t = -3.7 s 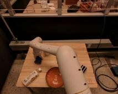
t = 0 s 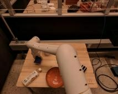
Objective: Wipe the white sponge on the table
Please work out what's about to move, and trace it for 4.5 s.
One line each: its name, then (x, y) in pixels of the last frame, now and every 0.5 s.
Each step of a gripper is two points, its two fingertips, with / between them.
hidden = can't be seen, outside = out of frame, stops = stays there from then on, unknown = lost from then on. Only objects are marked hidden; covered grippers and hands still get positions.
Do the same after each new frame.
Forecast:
blue and white sponge: (38, 60) (31, 61) (30, 66) (37, 66) (42, 64) (40, 60) (35, 59) (31, 62) (32, 65) (34, 67)
robot's right gripper: (38, 58)/(37, 58) (31, 60)/(30, 60) (29, 64)/(28, 64) (37, 65)/(36, 65) (42, 62)/(42, 62) (41, 58)/(40, 58) (34, 58)/(34, 58) (29, 60)/(28, 60) (30, 64)/(29, 64) (33, 65)/(32, 65)

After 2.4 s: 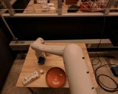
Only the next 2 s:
blue and white sponge: (41, 61) (36, 59) (31, 61) (31, 65) (34, 67)
robot's right gripper: (41, 59)/(41, 59) (36, 57)/(35, 57) (30, 60)/(29, 60) (30, 63)/(29, 63) (33, 65)/(32, 65)

